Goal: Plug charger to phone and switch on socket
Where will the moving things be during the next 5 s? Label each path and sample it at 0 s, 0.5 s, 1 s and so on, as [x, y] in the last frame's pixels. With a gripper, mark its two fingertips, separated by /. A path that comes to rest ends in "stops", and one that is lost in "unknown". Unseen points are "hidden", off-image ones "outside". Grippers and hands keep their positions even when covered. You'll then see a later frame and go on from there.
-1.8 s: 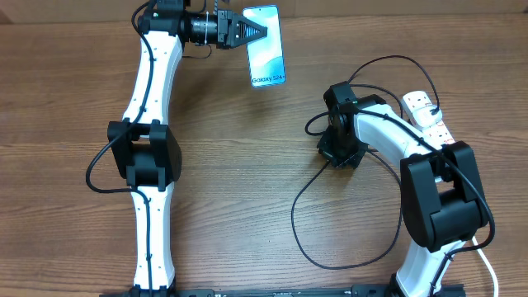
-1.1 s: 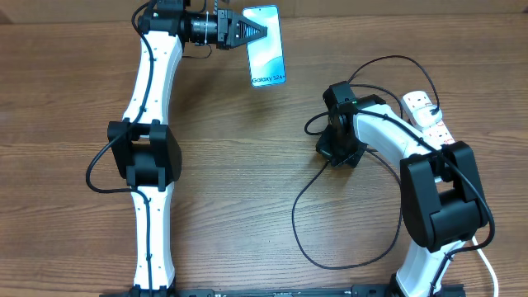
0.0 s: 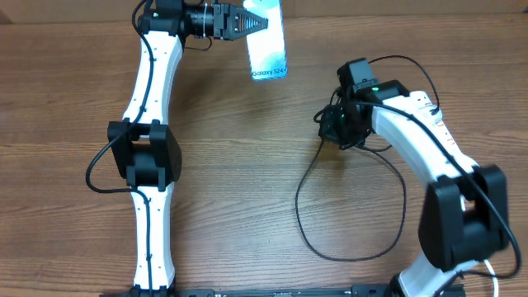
Galaxy smartphone: [266, 38] [267, 38] [278, 41] [290, 45] stops
black charger cable: [362, 153] [357, 150] [356, 148] [356, 146] stops
robot's left gripper: [265, 22]/[265, 22] [269, 23]/[269, 23] [283, 28]/[283, 28] [292, 30]/[292, 30] stops
robot's right gripper: [326, 135]/[326, 135] [294, 124]/[294, 124] [293, 114]/[293, 114] [296, 112]/[296, 112] [297, 111]/[297, 111] [296, 108]/[296, 108] [296, 107]/[296, 107] [296, 107]/[296, 107] [296, 105]/[296, 105] [295, 103]/[295, 103] [294, 101]/[294, 101]

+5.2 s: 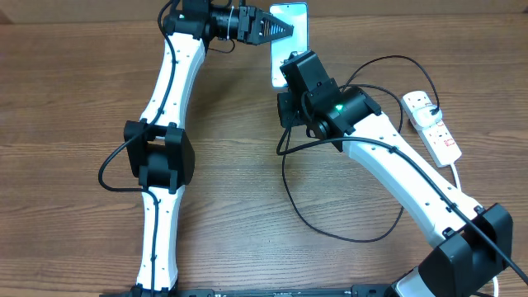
Galaxy smartphone: [290, 45] [287, 43] [286, 42] [286, 42] [286, 42] [288, 43] [287, 51] [277, 73] [266, 96] [264, 112] [262, 117]
black charger cable: [355, 144] [354, 144] [354, 143] [354, 142] [354, 142] [354, 142] [353, 143] [351, 147] [348, 152] [347, 157] [346, 158]
robot's left gripper: [292, 31]/[292, 31] [289, 29]/[289, 29] [287, 28]/[287, 28] [287, 28]/[287, 28] [287, 27]/[287, 27] [290, 29]/[290, 29] [290, 32]/[290, 32] [279, 63]/[279, 63] [267, 82]/[267, 82] [267, 98]/[267, 98] [265, 108]/[265, 108]
robot's right gripper: [294, 101]/[294, 101] [292, 98]/[292, 98] [291, 96]/[291, 96] [291, 96]/[291, 96] [290, 95]/[292, 95] [284, 90]/[301, 88] [291, 83]/[335, 83] [334, 68]/[377, 77] stops

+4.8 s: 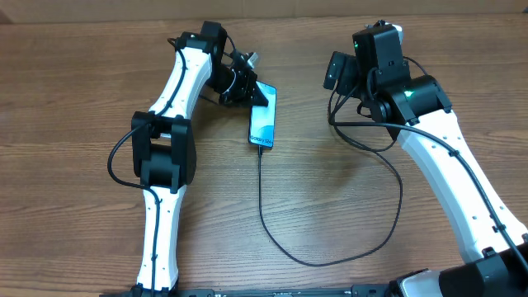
robot's left gripper: [265, 103]/[265, 103] [264, 109]/[265, 109] [256, 113]/[264, 111] [251, 114]/[269, 109] [244, 113]/[272, 107] [217, 106]/[247, 99] [175, 39]/[216, 33] [144, 27]/[189, 16] stops
robot's right gripper: [335, 67]/[379, 77] [335, 68]/[379, 78] [335, 68]/[379, 78] [336, 70]/[379, 80] [336, 69]/[380, 79] [361, 63]/[405, 76] [446, 70]/[486, 94] [473, 86]/[510, 112] [465, 100]/[502, 123] [458, 115]/[494, 137] [452, 120]/[488, 141]

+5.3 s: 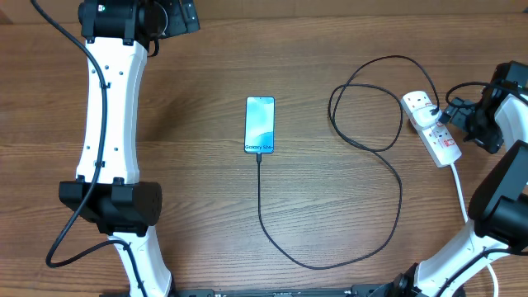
robot's right gripper: [451, 122]/[486, 142] [449, 124]/[484, 144] [448, 123]/[483, 143] [447, 123]/[481, 144] [446, 124]/[479, 144] [444, 125]/[478, 146] [456, 123]/[489, 146] [454, 118]/[486, 141] [449, 124]/[479, 147] stops

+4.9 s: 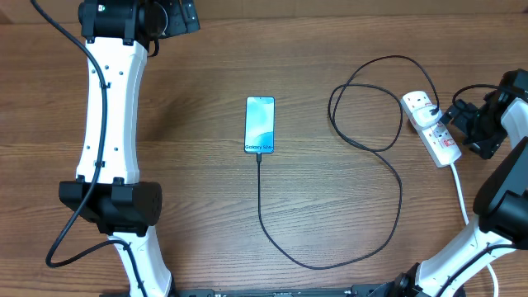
robot's right gripper: [446, 124]/[476, 147] [445, 124]/[476, 148] [443, 127]/[473, 150] [459, 109]/[494, 136] [421, 102]/[465, 124] [408, 141]/[460, 159] [403, 146]/[454, 164] [408, 145]/[458, 162] [402, 167]/[449, 176] [399, 166]/[446, 173] [388, 162]/[435, 162]

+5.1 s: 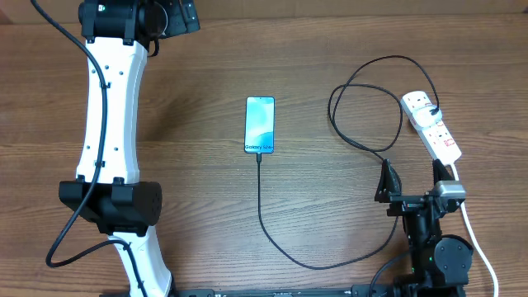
robot's left gripper: [143, 28]/[188, 16] [143, 28]/[188, 16] [143, 28]/[188, 16] [144, 28]/[188, 16] [143, 28]/[188, 16] [143, 28]/[188, 16] [144, 47]/[189, 36] [146, 54]/[191, 44] [148, 68]/[194, 63] [124, 102]/[170, 97] [129, 127]/[176, 123]
robot's right gripper: [388, 161]/[435, 161] [382, 164]/[428, 164] [380, 166]/[426, 164] stops

